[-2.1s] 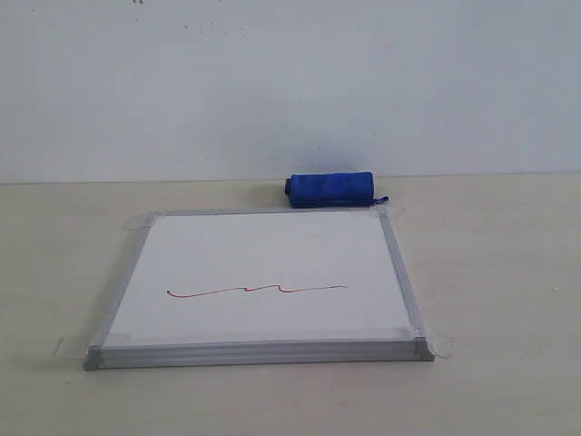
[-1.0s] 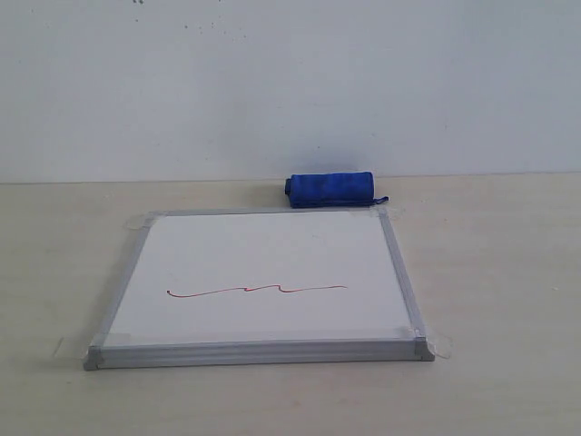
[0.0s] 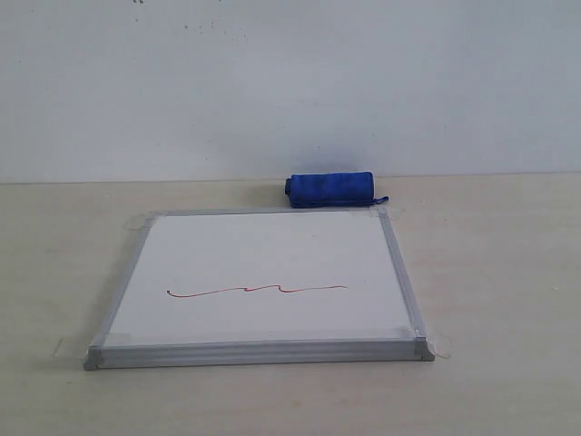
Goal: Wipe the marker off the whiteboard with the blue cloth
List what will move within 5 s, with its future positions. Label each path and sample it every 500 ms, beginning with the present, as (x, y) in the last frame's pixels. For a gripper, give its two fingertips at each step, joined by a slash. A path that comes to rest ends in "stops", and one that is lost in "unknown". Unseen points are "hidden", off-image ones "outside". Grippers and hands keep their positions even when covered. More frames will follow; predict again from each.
robot's right gripper: outside (567, 180)/(567, 180) (438, 148)/(438, 148) (372, 161)/(372, 161) (330, 181)/(349, 153) (329, 198)/(342, 167) (328, 204)/(340, 172) (326, 189)/(340, 158) (321, 197)/(337, 169) (328, 187)/(329, 186) (332, 180)/(332, 179)

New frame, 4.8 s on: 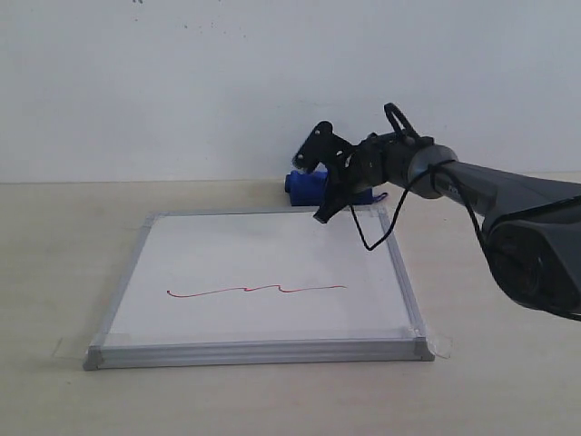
rolled blue cloth: (330, 188) (340, 195) (342, 208) (344, 213) (345, 214) (342, 213) (351, 211) (366, 207) (379, 209) (381, 231) (373, 249)
robot's right gripper: (330, 187)/(330, 186) (338, 188)/(338, 188) (339, 209)/(339, 208) (340, 214)/(343, 209) (331, 217)/(346, 186) (325, 223)/(344, 187) (331, 216)/(335, 209) (350, 185)/(356, 180) (364, 204)/(370, 201) (378, 214)/(385, 211) (354, 238)/(362, 235)

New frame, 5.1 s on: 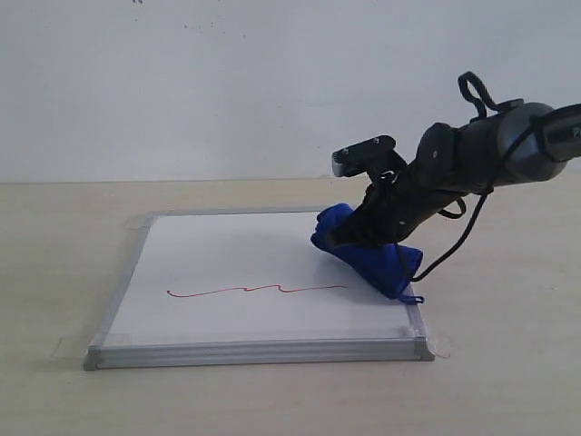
rolled blue cloth: (367, 251) (347, 263) (329, 273) (325, 277) (320, 282) (351, 261) (284, 279) (312, 272) (276, 290) (308, 271) (308, 265)
robot's right gripper: (353, 240)/(361, 237) (332, 263)/(339, 259) (322, 268)/(330, 263) (312, 280)/(319, 274) (336, 271)/(343, 265) (323, 252)/(331, 249) (272, 268)/(281, 265) (333, 251)/(342, 248) (258, 281)/(267, 276) (336, 245)/(344, 244) (284, 261)/(293, 259)

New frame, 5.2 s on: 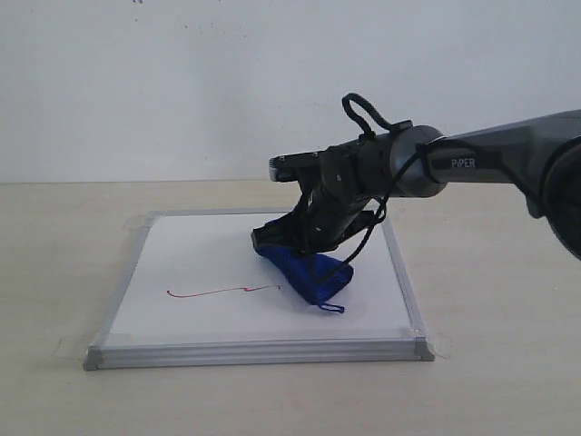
rolled blue cloth: (304, 264) (311, 260) (294, 265) (292, 267) (347, 261) (327, 268) (249, 284) (192, 293) (224, 275) (252, 258) (258, 253)
robot's right gripper: (293, 254)/(301, 252) (276, 260)/(284, 256) (239, 274)/(248, 269) (324, 247)/(332, 244) (275, 269)/(283, 263) (236, 286)/(244, 280) (287, 253)/(295, 249) (177, 281)/(186, 275) (255, 252)/(263, 247) (179, 281)/(187, 275) (242, 253)/(250, 249)

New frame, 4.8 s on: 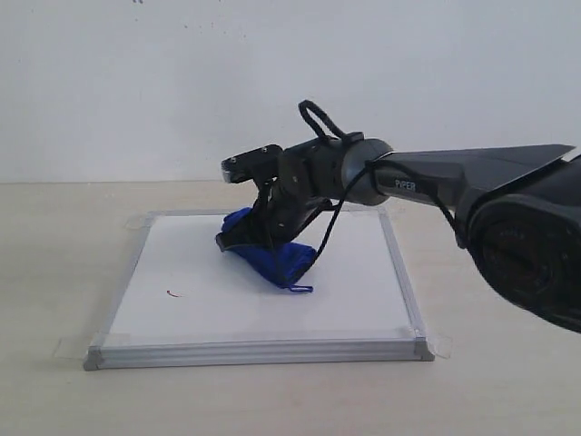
rolled blue cloth: (269, 248) (243, 260) (218, 273) (195, 281) (188, 274) (176, 286) (164, 298) (198, 281) (237, 260) (240, 258) (152, 294)
robot's right gripper: (256, 245)/(264, 242) (159, 292)/(167, 286) (272, 249)/(279, 244) (181, 275)/(189, 271) (173, 273)/(181, 268) (187, 267)/(195, 262) (178, 283)/(185, 277) (214, 255)/(221, 250) (165, 285)/(173, 279) (223, 253)/(230, 247) (132, 291)/(139, 284)

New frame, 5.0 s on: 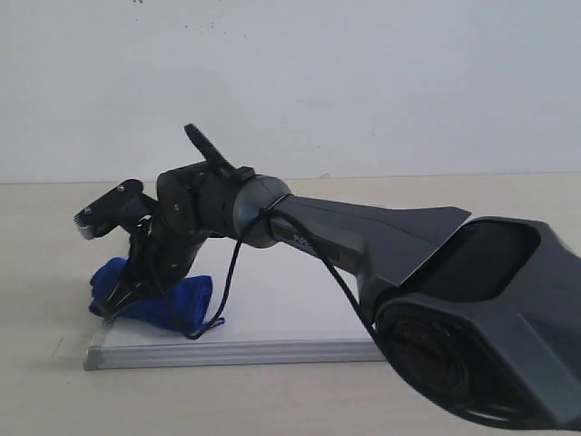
rolled blue cloth: (152, 294) (170, 290) (167, 294) (175, 289) (210, 259) (185, 272) (195, 268) (245, 252) (266, 260) (244, 281) (225, 301)
robot's right gripper: (132, 291)/(139, 284) (153, 289)/(160, 281) (203, 267)/(210, 261) (149, 296)/(155, 289) (190, 266)/(197, 260) (204, 255)/(211, 250) (152, 286)/(158, 279) (262, 239)/(269, 234) (246, 257)/(253, 252) (213, 286)/(220, 280) (206, 292)/(213, 286)

